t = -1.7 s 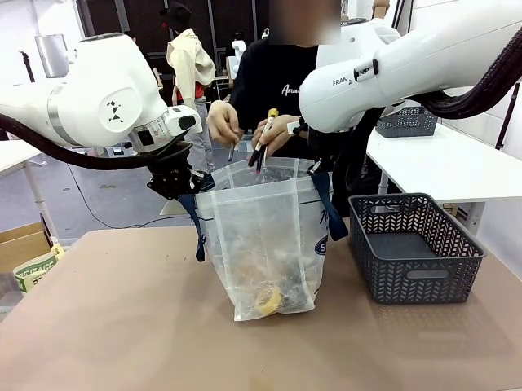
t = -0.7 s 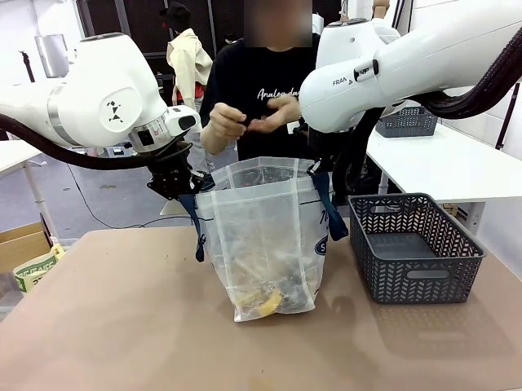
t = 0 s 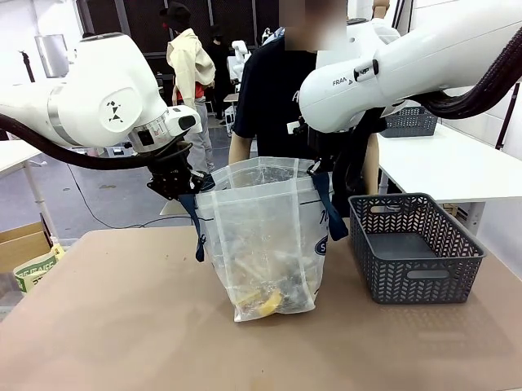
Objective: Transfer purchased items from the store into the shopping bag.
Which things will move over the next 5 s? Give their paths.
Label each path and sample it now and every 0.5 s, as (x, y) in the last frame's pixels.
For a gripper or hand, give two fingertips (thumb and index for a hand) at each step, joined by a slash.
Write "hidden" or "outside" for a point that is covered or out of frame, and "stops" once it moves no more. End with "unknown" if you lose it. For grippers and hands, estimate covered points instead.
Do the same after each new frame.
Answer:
dark gray plastic basket: (415, 248) (415, 248) (415, 243) (419, 209) (438, 157) (462, 150) (472, 154) stops
hand on the left: outside outside outside outside (392, 150)/(393, 166) (440, 145)/(449, 157) (452, 145)/(458, 154) (399, 185)/(398, 196) (363, 215)/(358, 227) (363, 217)/(357, 229) (362, 220)/(356, 231)
hand on the right: outside (378, 198)/(371, 210) (388, 191)/(387, 206) (386, 168)/(386, 179) (395, 137)/(390, 146) (414, 135)/(416, 144) (421, 129)/(414, 139) outside outside outside (393, 114)/(398, 122)
robot's left gripper: (193, 211)/(192, 211) (193, 211)/(192, 211) (193, 211)/(192, 211) (193, 211)/(192, 211) (193, 211)/(193, 211) (205, 204)/(204, 204) (225, 197)/(225, 197) (231, 194)/(230, 194) (234, 196)/(234, 196) (243, 190)/(242, 190) (244, 192)/(244, 192)
robot's right gripper: (328, 195)/(328, 195) (328, 195)/(328, 195) (328, 195)/(328, 195) (328, 195)/(328, 195) (328, 195)/(328, 195) (322, 195)/(321, 195) (300, 192)/(299, 192) (292, 192)/(291, 192) (288, 192)/(288, 192) (280, 191)/(280, 191) (274, 192)/(273, 192)

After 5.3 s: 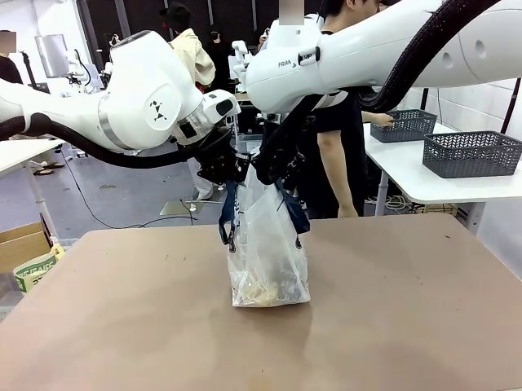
dark gray plastic basket: (403, 125) (422, 137) (440, 137) stops
hand on the left: (357, 219)/(351, 231) (356, 219)/(349, 230) (353, 219)/(347, 230) (337, 216)/(334, 226) (321, 214)/(322, 222) (304, 211)/(309, 218) (298, 204)/(303, 211) (295, 200)/(299, 207) (292, 200)/(296, 208) (293, 203)/(297, 211) (294, 205)/(298, 212)
hand on the right: (391, 117)/(392, 125) (405, 128)/(407, 136) (425, 128)/(426, 135) outside outside outside (295, 187)/(296, 196) (294, 189)/(294, 198) (290, 191)/(290, 200) stops
robot's left gripper: (244, 193)/(244, 193) (249, 195)/(249, 195) (250, 194)/(250, 194) (250, 194)/(250, 195) (250, 195)/(250, 195) (250, 195)/(250, 195) (250, 195)/(250, 195) (250, 195)/(250, 195) (258, 193)/(246, 195) (270, 186)/(243, 191) (273, 181)/(242, 188)

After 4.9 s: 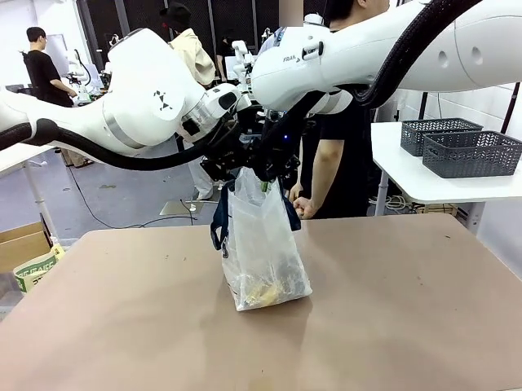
hand on the left: (294, 205)/(298, 213) (298, 204)/(300, 210) (302, 196)/(303, 203) (307, 199)/(305, 206) (307, 199)/(306, 205) (304, 199)/(305, 206) (302, 200)/(304, 207) (302, 201)/(303, 207) (301, 202)/(303, 209) (300, 205)/(302, 211) (299, 207)/(302, 213)
hand on the right: (291, 193)/(291, 202) (296, 192)/(295, 201) (300, 184)/(299, 194) (307, 181)/(308, 189) (308, 179)/(308, 187) (304, 180)/(303, 189) (301, 181)/(299, 190) (300, 183)/(297, 192) (300, 186)/(298, 196) (299, 190)/(297, 199) (298, 191)/(296, 201)
robot's left gripper: (273, 181)/(242, 188) (274, 179)/(242, 188) (273, 174)/(241, 183) (274, 183)/(242, 191) (275, 190)/(242, 196) (272, 197)/(239, 201) (266, 203)/(237, 203) (261, 204)/(247, 204) (255, 204)/(254, 204) stops
robot's right gripper: (264, 191)/(264, 191) (263, 191)/(262, 191) (260, 190)/(259, 190) (260, 190)/(259, 190) (260, 193)/(260, 193) (260, 193)/(260, 193) (260, 193)/(260, 193) (260, 194)/(260, 194) (260, 193)/(259, 192) (259, 192)/(259, 192) (266, 189)/(253, 185)

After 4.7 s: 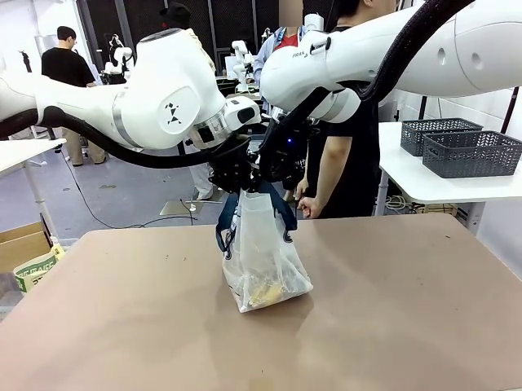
translucent shopping bag with blue handles: (263, 239) (263, 239) (263, 239) (263, 239) (263, 239) (263, 239) (262, 238) (253, 233) (212, 215) (171, 210) (130, 215)
yellow-capped marker: (259, 292) (259, 292) (259, 292) (259, 292) (259, 292) (259, 292) (259, 292) (250, 288) (206, 270) (163, 266) (120, 272)
robot's left gripper: (255, 204)/(254, 204) (255, 204)/(254, 204) (255, 204)/(254, 204) (255, 204)/(254, 204) (255, 204)/(254, 204) (255, 204)/(254, 204) (255, 204)/(254, 204) (246, 201)/(245, 201) (209, 173)/(208, 173) (139, 164)/(138, 164) (91, 172)/(90, 172)
robot's right gripper: (261, 192)/(258, 191) (273, 182)/(253, 177) (299, 170)/(266, 161) (318, 173)/(285, 167) (338, 172)/(309, 174) (362, 170)/(342, 178) stops

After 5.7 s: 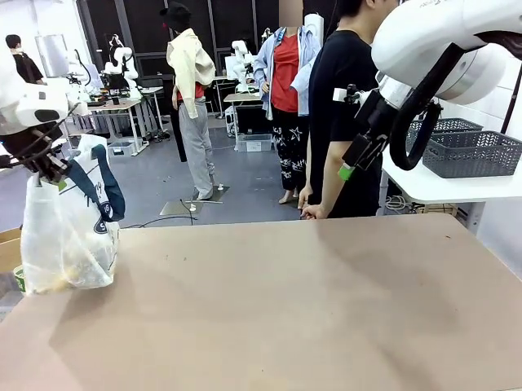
translucent shopping bag with blue handles: (72, 222) (82, 236) (78, 236) (73, 236) (70, 237) (70, 238) stops
yellow-capped marker: (60, 280) (69, 291) (66, 291) stops
robot's left gripper: (60, 187)/(59, 186) (64, 195)/(63, 195) (64, 199)/(63, 199) (52, 199)/(51, 199) (50, 206)/(49, 205) (55, 207)/(47, 201) (60, 205)/(40, 190) (61, 201)/(36, 182) stops

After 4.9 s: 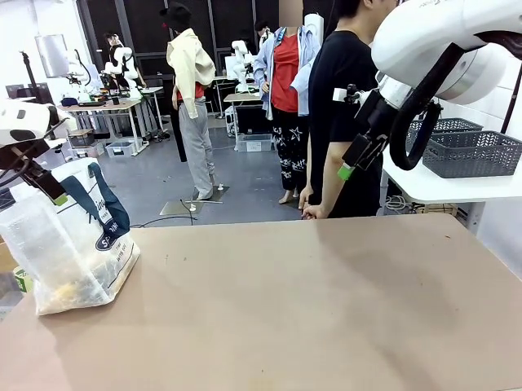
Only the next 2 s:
robot's left gripper: (60, 203)/(35, 183) (87, 196)/(77, 174) (94, 179)/(97, 154) (121, 185)/(124, 162) (131, 193)/(133, 172)

